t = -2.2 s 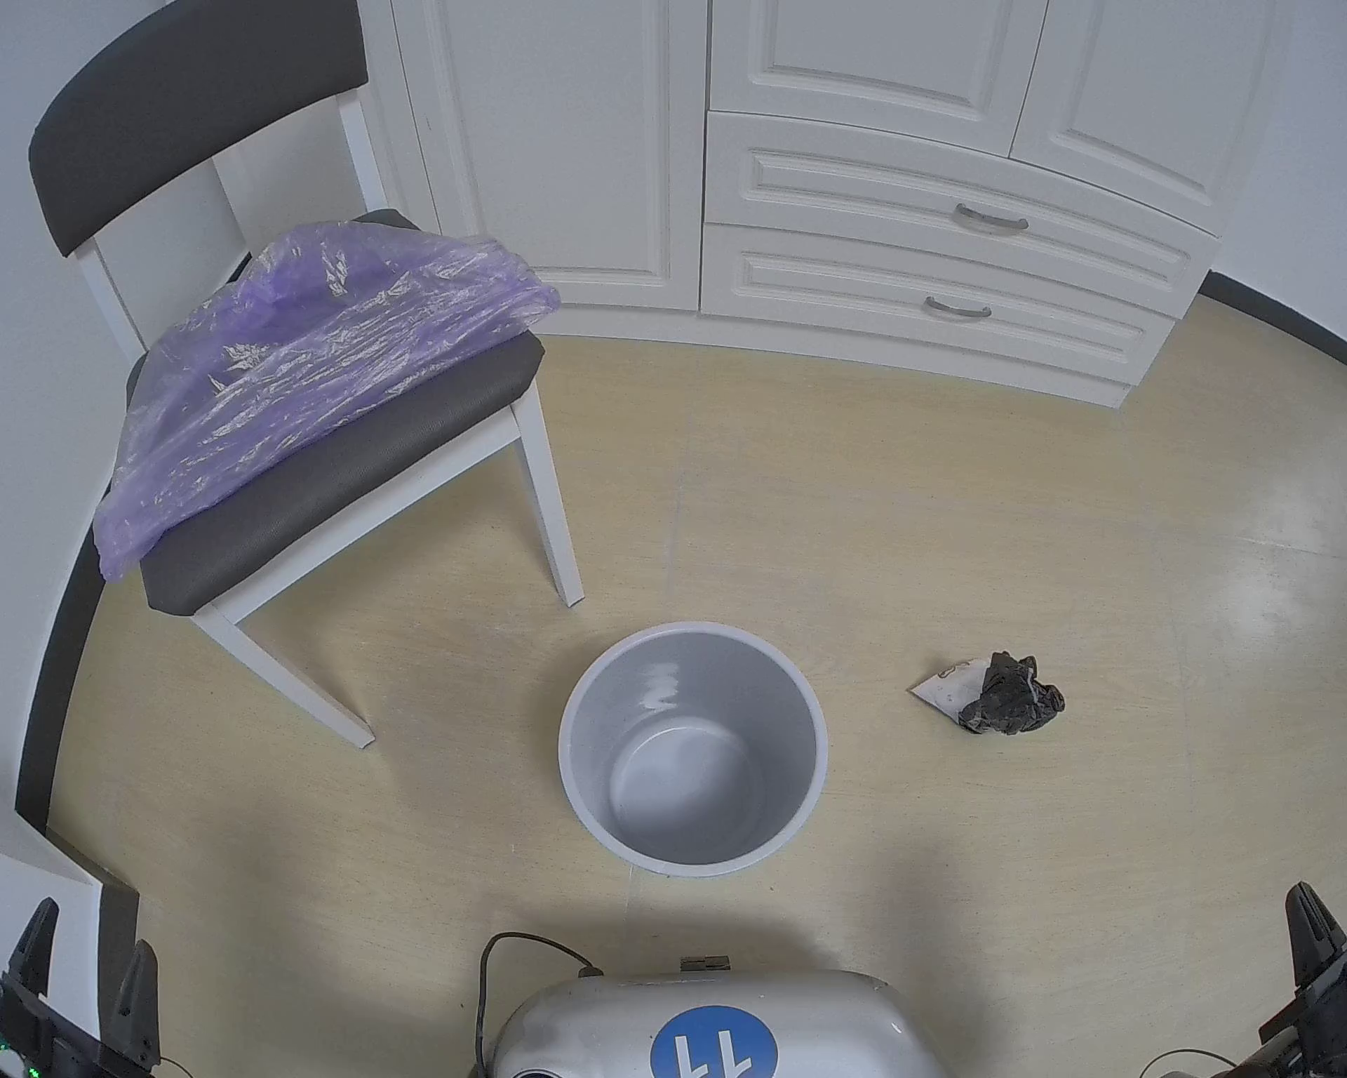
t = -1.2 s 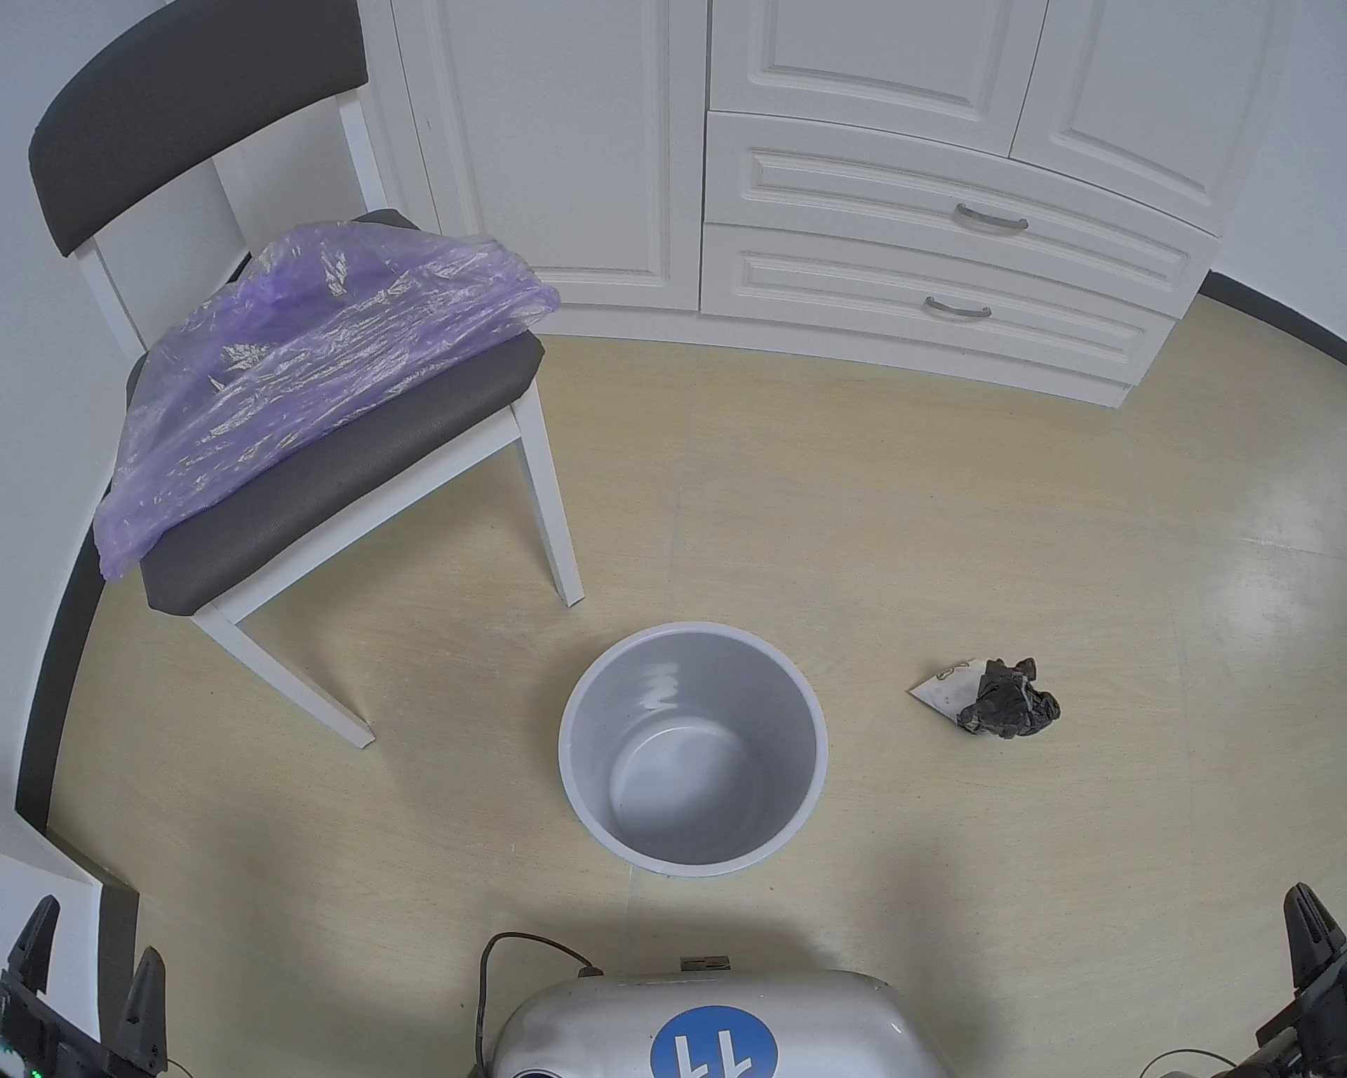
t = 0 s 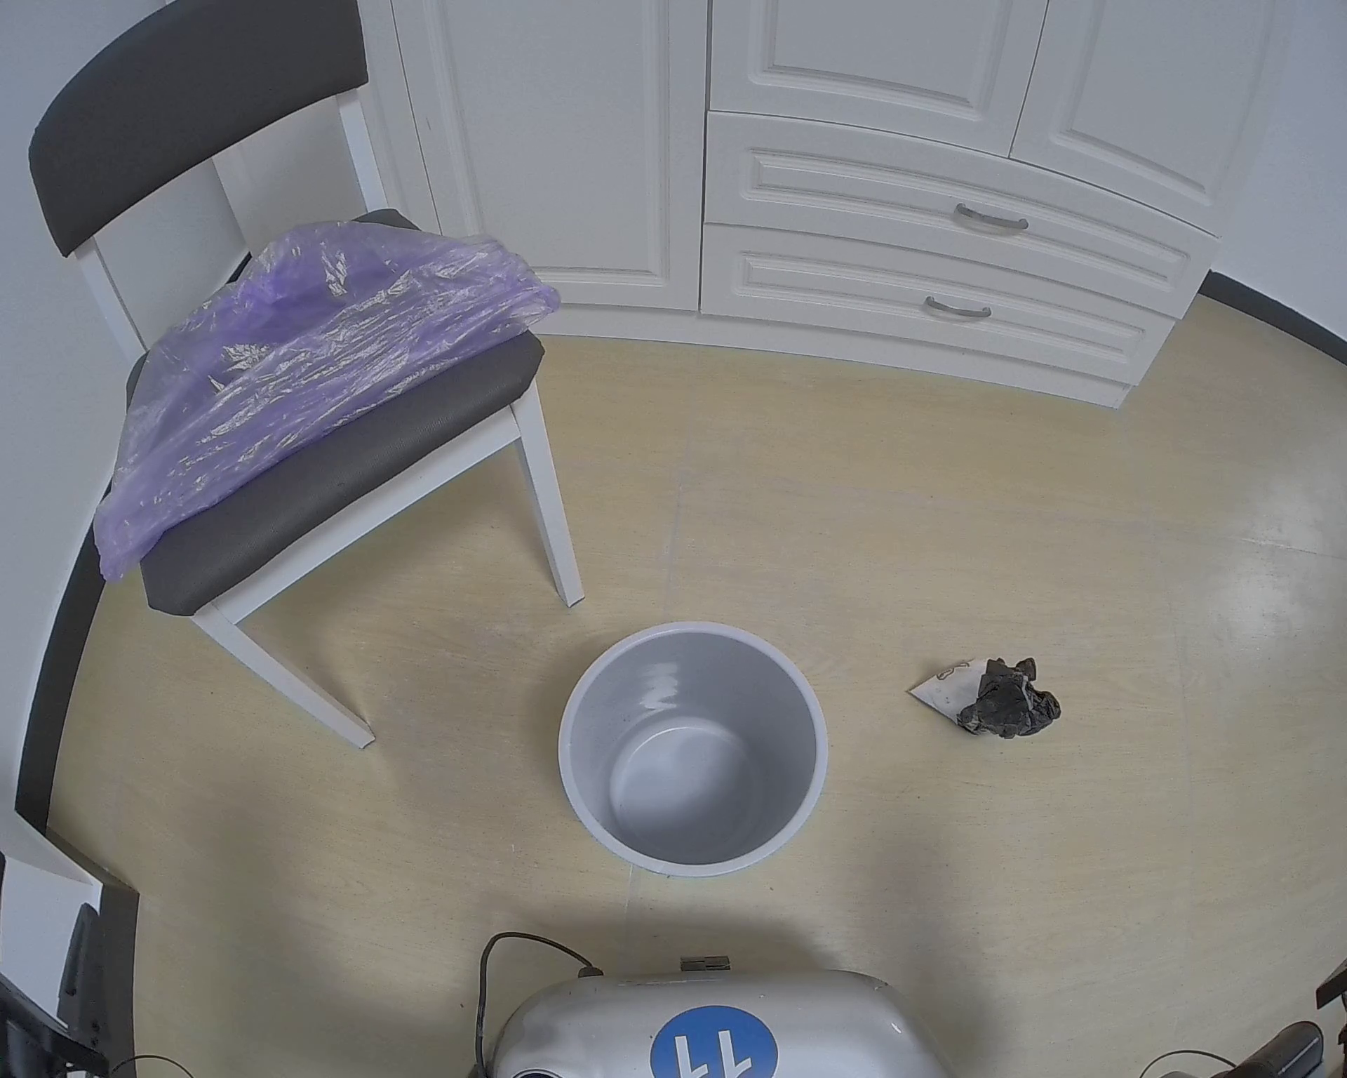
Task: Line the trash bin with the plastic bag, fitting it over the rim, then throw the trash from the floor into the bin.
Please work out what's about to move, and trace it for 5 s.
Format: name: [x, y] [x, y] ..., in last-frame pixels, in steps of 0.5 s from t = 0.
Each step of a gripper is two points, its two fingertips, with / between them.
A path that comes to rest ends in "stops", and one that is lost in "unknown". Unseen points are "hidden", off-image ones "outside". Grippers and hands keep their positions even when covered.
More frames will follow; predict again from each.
purple plastic bag: [307, 362] [307, 362] [307, 362] [307, 362] [311, 354] [320, 336] stops
robot's left gripper: [2, 855]/[89, 905] outside/[64, 817] outside/[90, 697] [25, 564]/[100, 611] [51, 544]/[122, 581] [38, 467]/[109, 478] [44, 470]/[114, 477] [52, 477]/[121, 479] [53, 467]/[119, 456] [78, 470]/[101, 467] [84, 465]/[88, 464]
robot's right gripper: outside [1302, 754]/[1305, 750] [1201, 566]/[1205, 566] [1135, 585]/[1139, 585] [1118, 595]/[1123, 595] [1128, 579]/[1132, 579] [1132, 573]/[1137, 574] [1132, 573]/[1137, 573] [1136, 555]/[1141, 555] [1134, 560]/[1139, 561] [1110, 478]/[1115, 477]

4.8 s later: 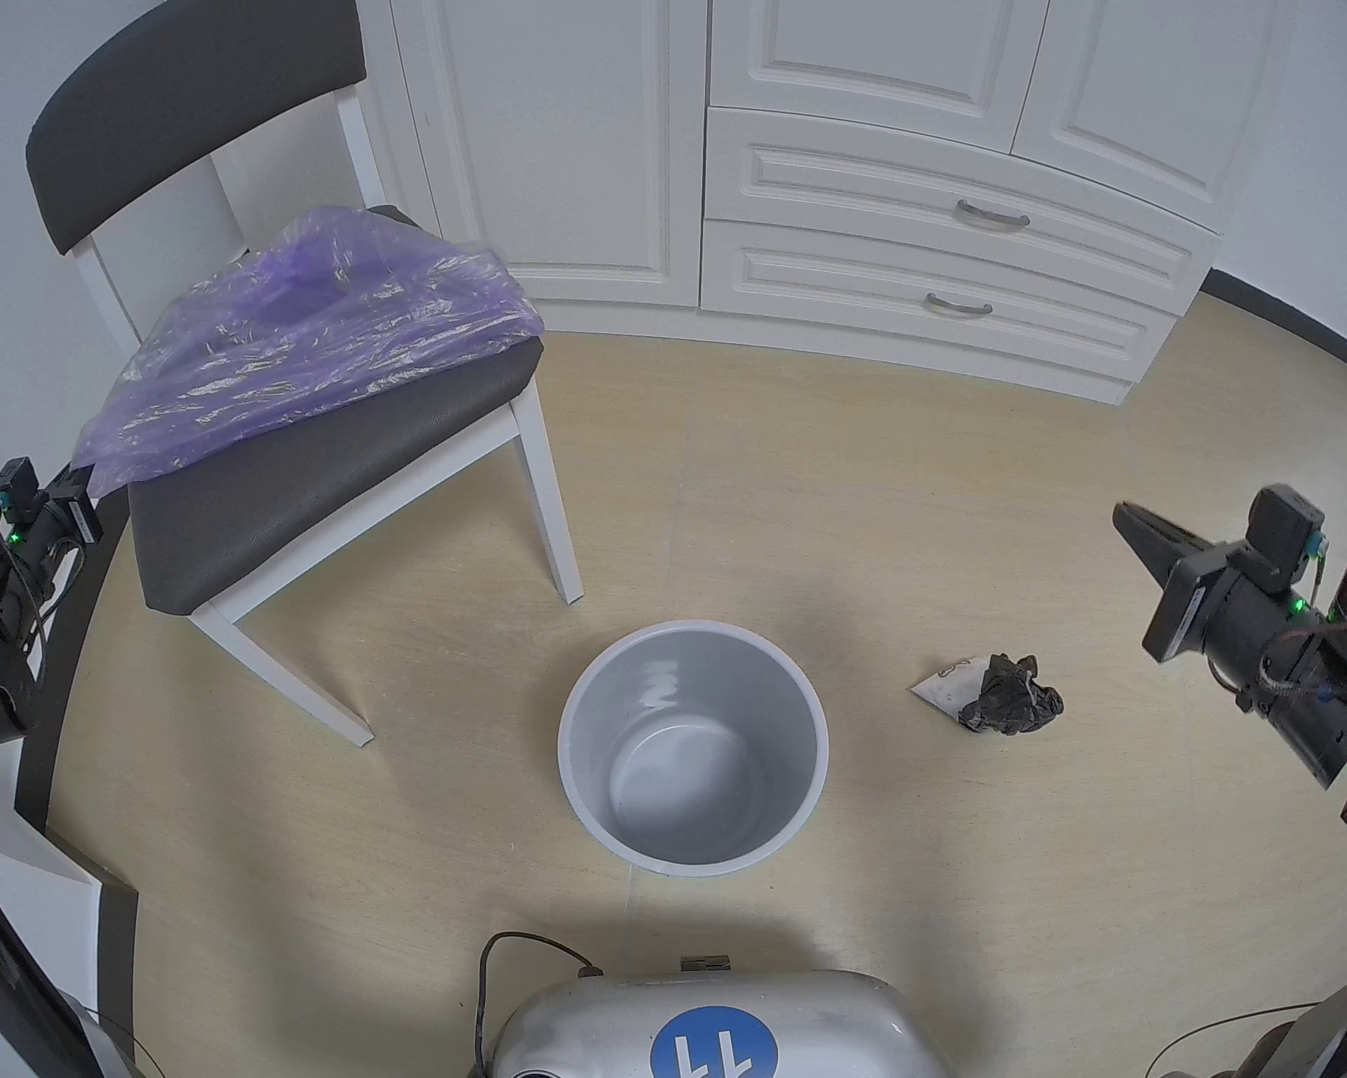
purple plastic bag: [307, 337] [326, 333] [370, 301] [394, 299] [419, 325] [455, 339] [498, 345] [525, 378] [559, 445] [568, 512] [540, 526]
robot's left gripper: [83, 459]/[86, 458] [110, 455]/[114, 454] [189, 383]/[193, 382] [233, 352]/[237, 351] [294, 358]/[299, 357] [370, 295]/[377, 293] [426, 244]/[434, 242] [452, 245]/[460, 243] [479, 244]/[487, 242] [483, 241]/[492, 238] [450, 205]/[458, 201]
robot's right gripper: [1119, 514]/[1124, 513] [1076, 472]/[1081, 472] [1054, 457]/[1060, 457] [1020, 463]/[1026, 463] [983, 462]/[988, 463] [832, 570]/[953, 567] [763, 676]/[883, 656] [747, 694]/[867, 672] [716, 750]/[834, 720] [726, 726]/[844, 702] [748, 720]/[857, 706]

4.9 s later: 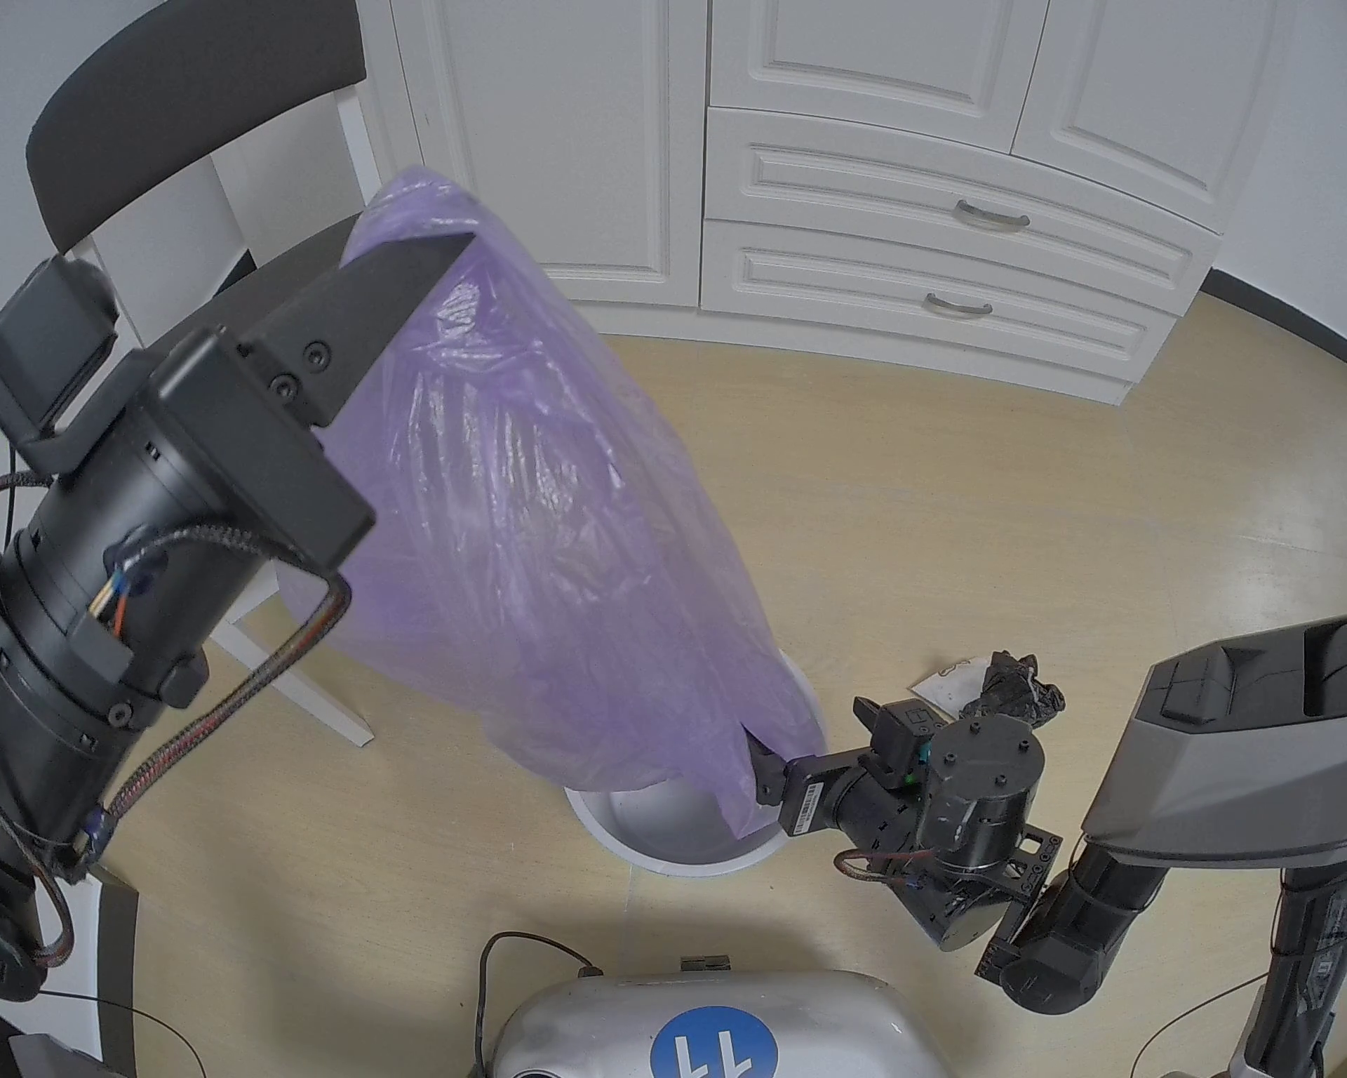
purple plastic bag: [541, 533] [538, 498] [535, 464] [518, 455] [490, 468] [466, 479] [462, 481] [460, 477] [476, 483] [492, 488] [611, 562]
robot's left gripper: [459, 214]/[467, 211] [413, 175]/[420, 171] [385, 159]/[392, 154] [366, 145]/[372, 139] [369, 145]/[376, 139] [366, 135]/[373, 129] [364, 122]/[371, 116] [338, 97]/[343, 89] [337, 100]/[342, 92] [382, 142]/[388, 135] [475, 307]/[483, 305]
robot's right gripper: [743, 724]/[856, 705] [770, 714]/[865, 721] [796, 660]/[890, 683] [794, 641]/[886, 669] [735, 658]/[827, 691] [702, 704]/[797, 730] [678, 721]/[769, 744] [674, 749]/[763, 766] [673, 751]/[762, 768] [740, 714]/[745, 715] [852, 646]/[857, 646]

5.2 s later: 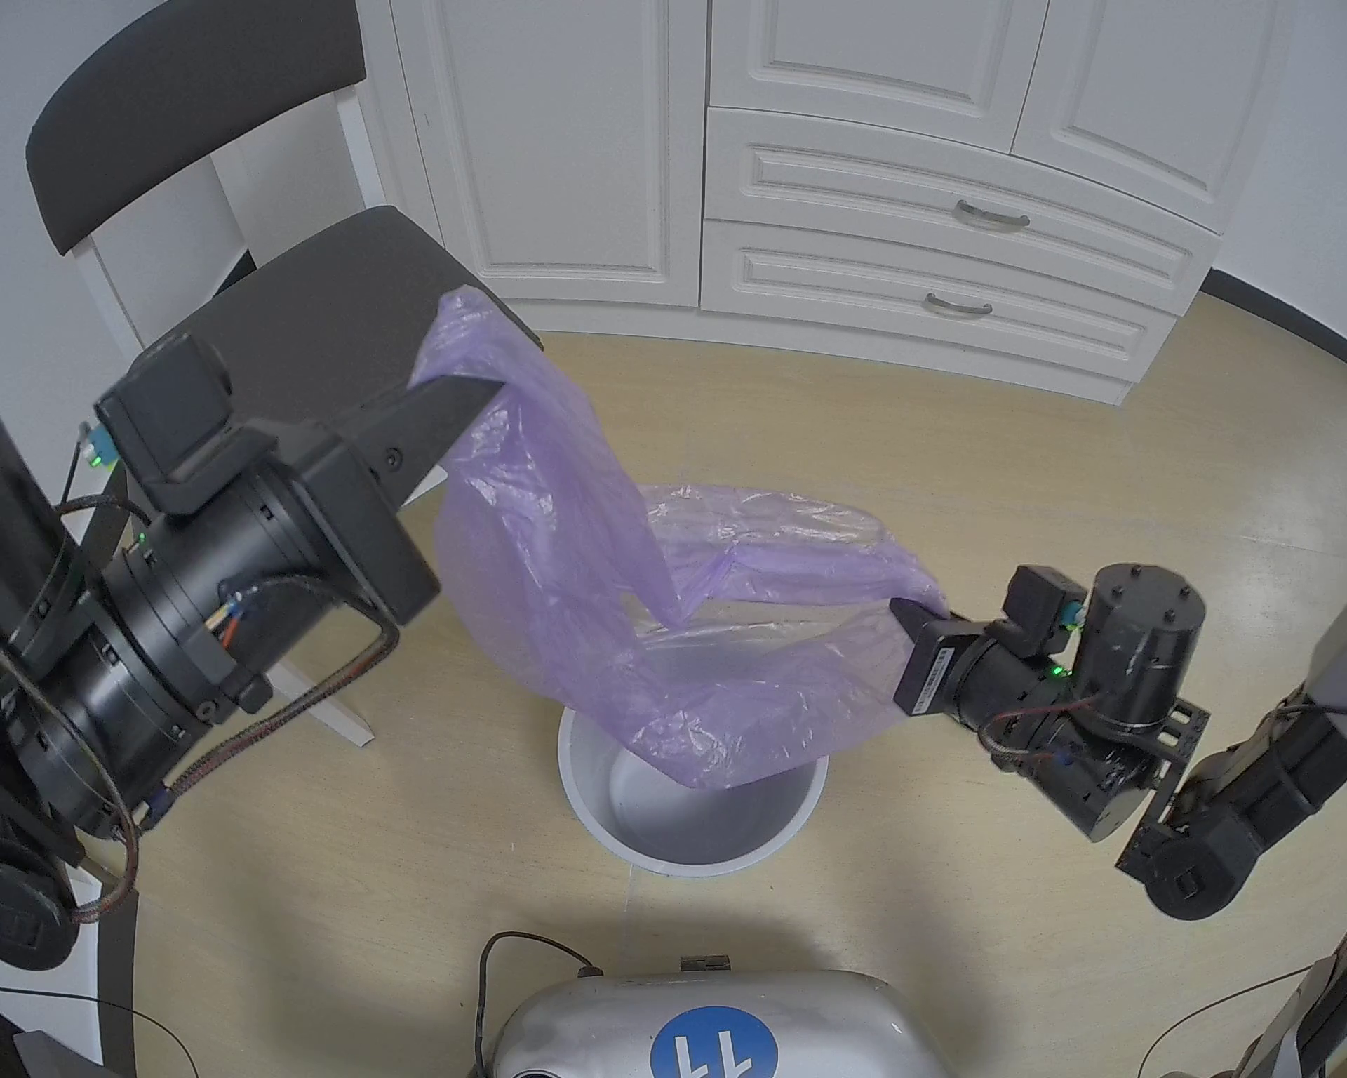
purple plastic bag: [659, 592] [770, 609] [758, 642] [724, 630] [690, 617] [705, 642] [682, 545] [683, 560] [688, 579] [689, 597] [714, 615]
robot's left gripper: [498, 356]/[506, 355] [578, 547]/[586, 551] [394, 544]/[402, 549] [286, 501]/[293, 505] [295, 523]/[302, 527] [359, 531]/[365, 534] [315, 464]/[319, 464] [310, 466]/[314, 466] [308, 475]/[312, 475] [303, 480]/[307, 481] [431, 514]/[435, 516]
robot's right gripper: [897, 600]/[902, 600] [989, 489]/[995, 490] [1082, 512]/[1088, 510] [1124, 596]/[1130, 592] [1087, 654]/[1093, 651] [1039, 611]/[1045, 608] [1056, 573]/[1061, 572] [1079, 555]/[1083, 556] [1085, 576]/[1088, 577] [1097, 607]/[1101, 606] [1054, 639]/[1058, 637]

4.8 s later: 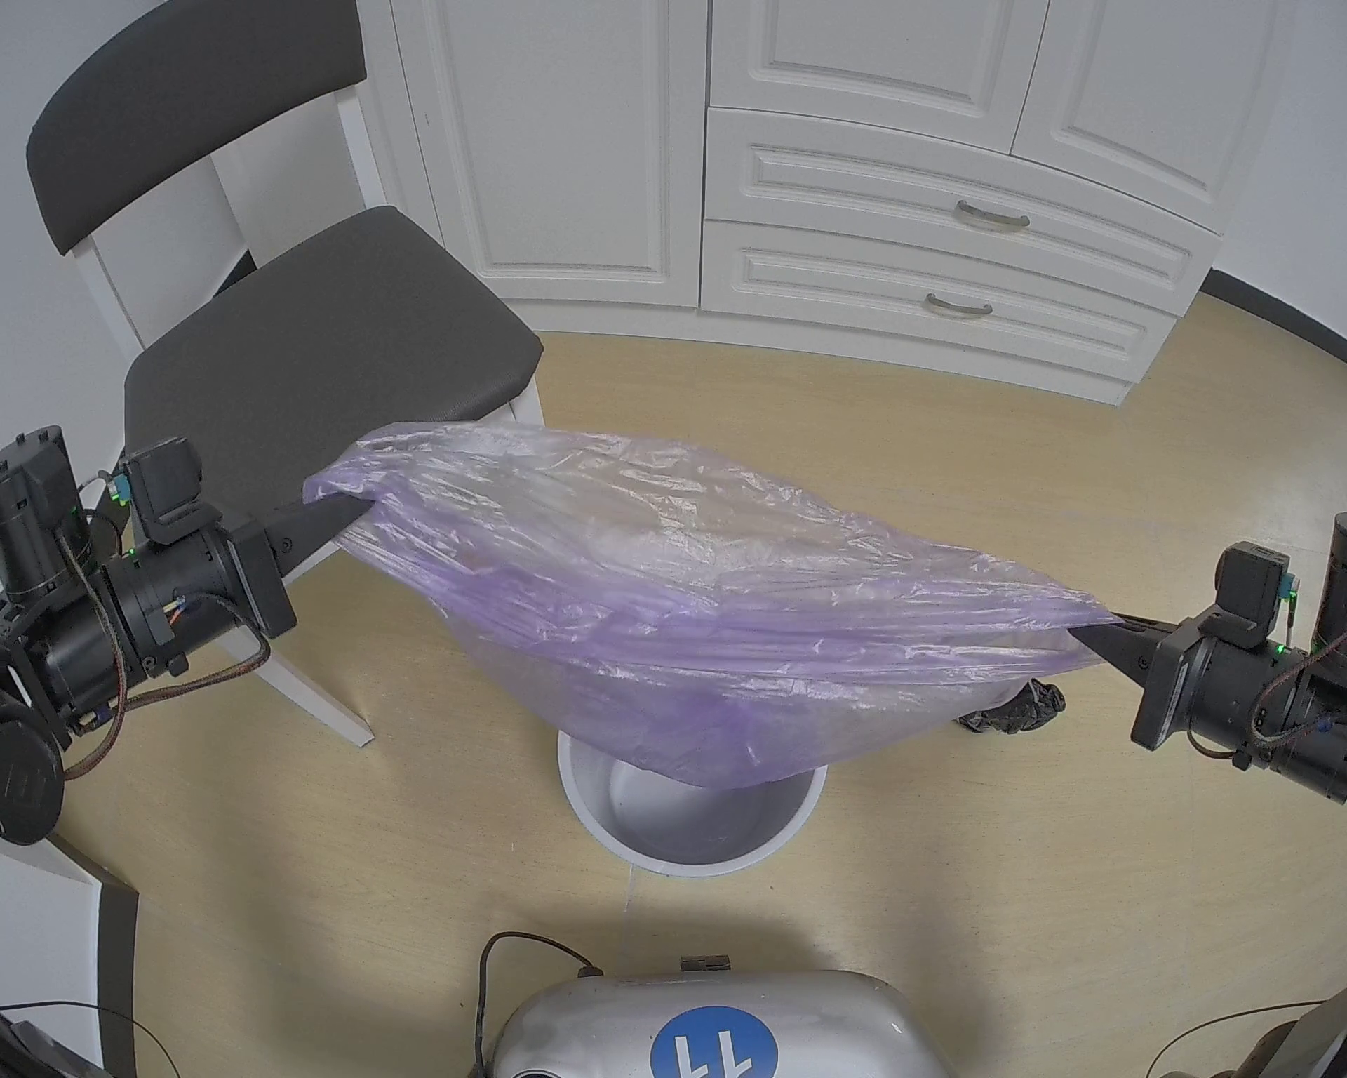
purple plastic bag: [692, 600] [745, 638] [749, 764] [709, 733] [735, 731] [737, 752] [724, 752] [711, 752] [699, 754] [711, 743] [707, 735]
robot's left gripper: [361, 492]/[365, 493] [540, 571]/[546, 575] [668, 756]/[675, 763] [705, 647]/[711, 650] [735, 690]/[741, 691] [729, 701]/[735, 702] [722, 698]/[728, 699] [729, 712]/[735, 713] [718, 719]/[723, 719] [624, 685]/[629, 685] [497, 675]/[502, 677]
robot's right gripper: [1074, 622]/[1078, 620] [1027, 675]/[1030, 672] [984, 765]/[988, 760] [880, 686]/[885, 684] [823, 717]/[827, 715] [798, 770]/[802, 769] [750, 728]/[754, 729] [695, 724]/[699, 725] [755, 703]/[758, 704] [840, 676]/[844, 676] [934, 696]/[938, 694]

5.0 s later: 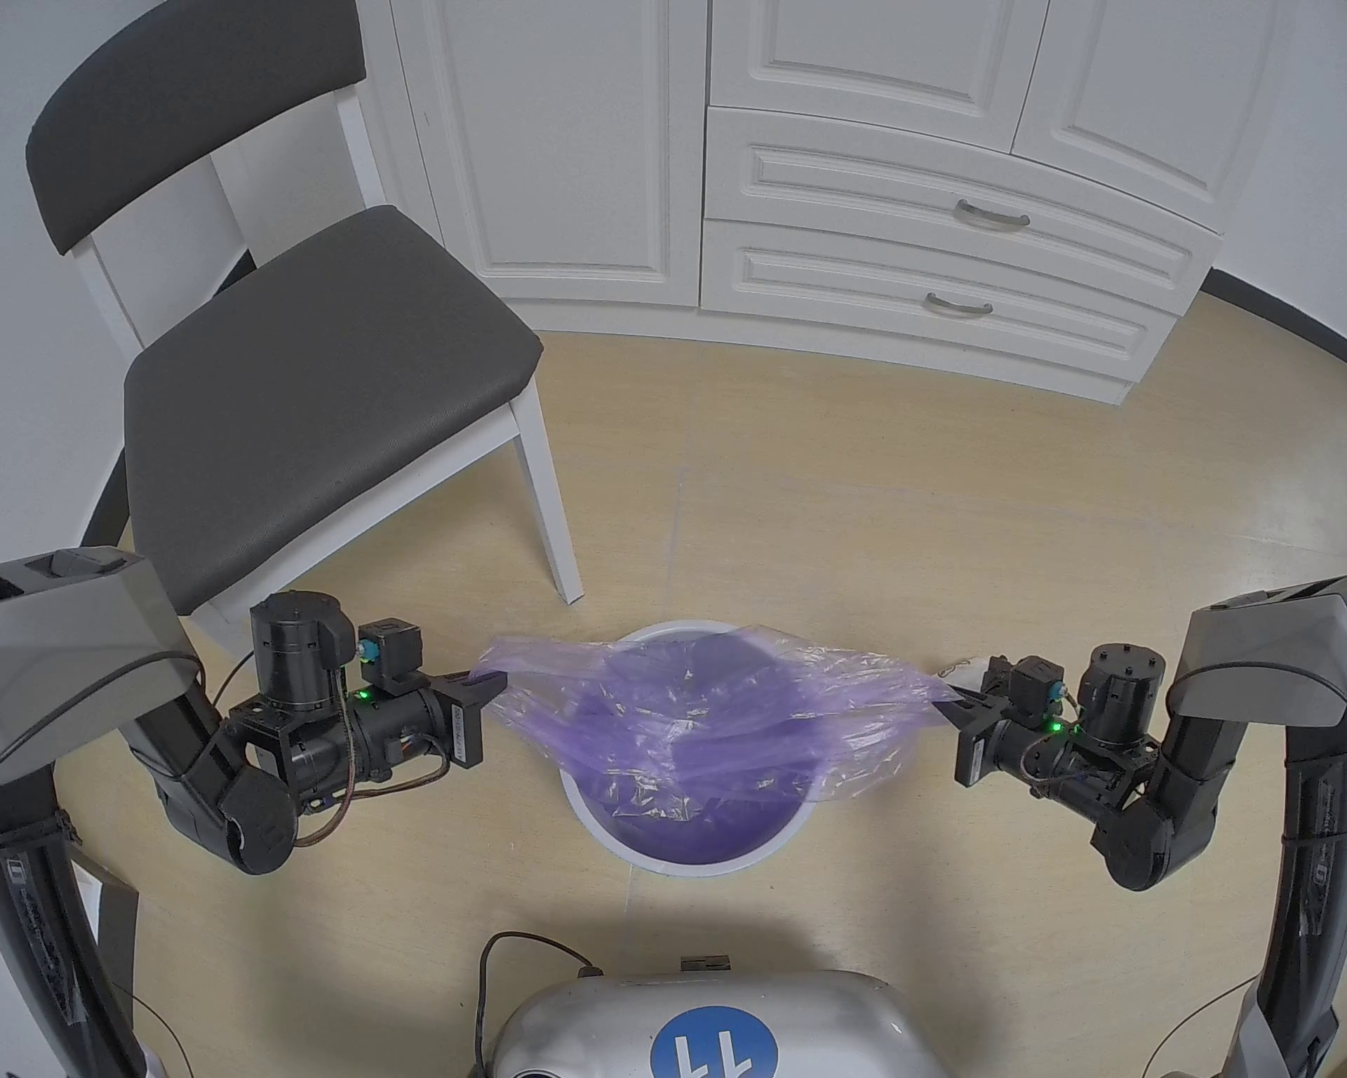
purple plastic bag: [707, 735] [711, 733] [711, 741] [710, 773] [706, 794] [703, 813] [702, 817] [697, 787] [701, 775] [704, 785] [705, 790]
robot's left gripper: [497, 675]/[502, 677] [470, 689]/[474, 690] [458, 692]/[462, 693] [439, 761]/[443, 764] [426, 788]/[430, 792] [427, 830]/[430, 834] [440, 845]/[443, 849] [467, 743]/[471, 745] [468, 756]/[472, 758] [467, 770]/[471, 772] [468, 768]/[472, 770]
robot's right gripper: [934, 696]/[938, 694] [961, 731]/[965, 729] [963, 738]/[967, 736] [977, 763]/[980, 760] [984, 811]/[987, 807] [983, 843]/[986, 839] [966, 847]/[969, 843] [944, 779]/[947, 776] [949, 750]/[952, 748] [929, 784]/[969, 755] [958, 826]/[981, 764]

